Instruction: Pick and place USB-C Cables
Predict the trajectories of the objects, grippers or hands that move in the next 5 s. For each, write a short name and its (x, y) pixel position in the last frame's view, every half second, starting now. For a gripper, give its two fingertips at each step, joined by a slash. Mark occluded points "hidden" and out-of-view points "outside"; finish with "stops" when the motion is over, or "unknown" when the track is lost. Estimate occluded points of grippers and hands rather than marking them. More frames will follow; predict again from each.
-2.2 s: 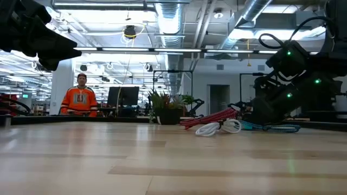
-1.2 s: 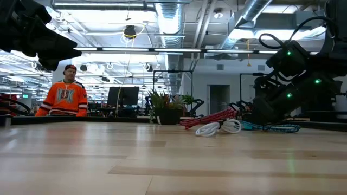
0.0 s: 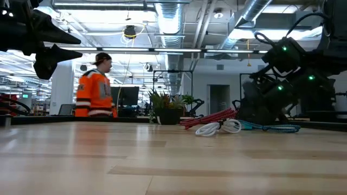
robot's right gripper: (230, 118)/(242, 126) (192, 74)/(200, 91) outside/(193, 27) (331, 2)/(330, 28) (341, 39)/(335, 54) (305, 64)/(307, 66) (307, 23)/(309, 34) (327, 7)/(328, 20) (320, 14)/(323, 24) outside outside

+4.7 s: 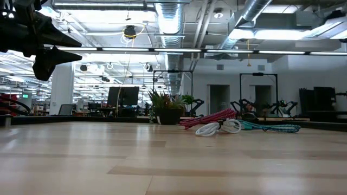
robot's left gripper: (81, 58)/(81, 48) (82, 59)/(83, 49) (82, 59)/(83, 49) (83, 56)/(83, 45) (77, 23)/(72, 8) (81, 7)/outside (84, 14)/outside (84, 18)/(81, 2) (86, 29)/(84, 14) stops
robot's right gripper: outside outside/(344, 39) (323, 28)/(324, 40) (286, 36)/(291, 44) (298, 47)/(303, 46) (300, 48)/(308, 59) (304, 89)/(312, 89) (298, 104)/(303, 101) (280, 106)/(285, 101) (267, 104)/(272, 98) (273, 118)/(276, 111)

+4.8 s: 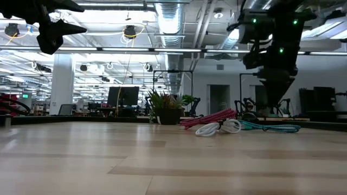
teal braided USB-C cable: (269, 127) (269, 127) (269, 127) (269, 127) (269, 126) (270, 127) (268, 125) (239, 92) (243, 2) (232, 3) (220, 4)
robot's right gripper: (271, 110)/(276, 104) (266, 119)/(268, 114) (262, 119)/(265, 114) (259, 120)/(262, 115) (264, 129)/(268, 124) (268, 134)/(271, 130) (264, 129)/(265, 129) (233, 90)/(233, 90) outside outside outside

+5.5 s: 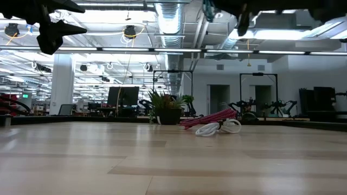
teal braided USB-C cable: (209, 5) (197, 4) (185, 3) (172, 2) (146, 3) (120, 3) (106, 6) (102, 6) (101, 3) (99, 4) (96, 4)
robot's left gripper: (86, 30)/(84, 12) (88, 19)/(84, 0) (88, 21)/(85, 3) (89, 26)/(87, 8) (89, 26)/(87, 9) (87, 23)/(84, 5) (84, 7)/outside (86, 5)/outside (87, 2)/outside outside (88, 2)/outside
robot's right gripper: outside outside outside outside outside outside outside outside/(103, 0) outside stops

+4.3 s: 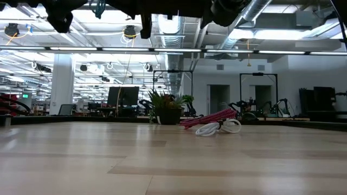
teal braided USB-C cable: (98, 4) (100, 4) (89, 3) (78, 3) (72, 4) (74, 11) (76, 14) (64, 11) (44, 5) (28, 2) hidden
robot's left gripper: outside (88, 1)/outside (89, 3)/outside (87, 2)/outside outside (88, 2)/(88, 2) (90, 4)/(90, 4) (79, 15)/(79, 15) (53, 1)/(53, 1) outside outside
robot's right gripper: outside outside outside outside outside outside/(73, 3) (66, 11)/(78, 29) outside/(111, 23) outside/(135, 7) outside/(94, 12) outside

